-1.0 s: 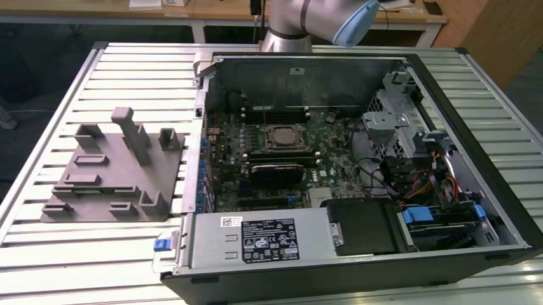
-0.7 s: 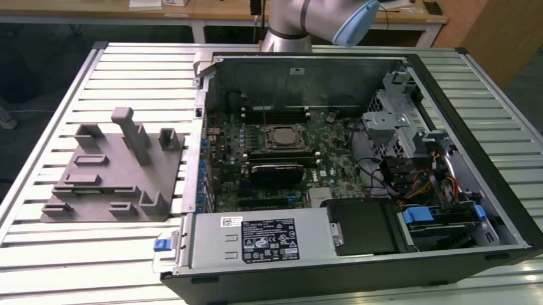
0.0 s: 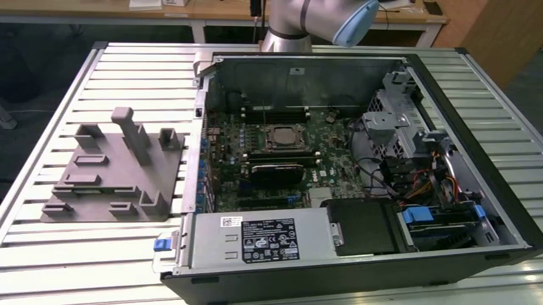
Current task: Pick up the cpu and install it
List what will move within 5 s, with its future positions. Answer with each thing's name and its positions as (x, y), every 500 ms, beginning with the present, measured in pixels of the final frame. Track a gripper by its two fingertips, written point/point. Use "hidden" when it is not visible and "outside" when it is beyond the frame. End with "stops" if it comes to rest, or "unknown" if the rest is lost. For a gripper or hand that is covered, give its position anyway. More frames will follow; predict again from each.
gripper: (258, 23)/(258, 23) (258, 25)/(258, 25) (258, 27)/(258, 27) (258, 30)/(258, 30) (258, 32)/(258, 32) (258, 34)/(257, 34) (258, 34)/(257, 34) (258, 35)/(257, 35) stops

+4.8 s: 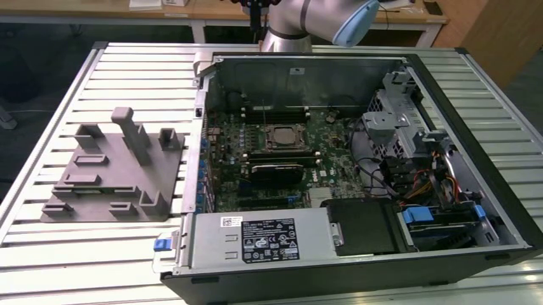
gripper: (258, 39)/(257, 39) (258, 40)/(257, 40) (258, 41)/(257, 41) (258, 43)/(257, 43) (258, 44)/(257, 44) (258, 46)/(257, 46) (258, 47)/(257, 47) (258, 49)/(257, 49) (257, 50)/(257, 50) (257, 52)/(257, 52) (257, 55)/(257, 55)

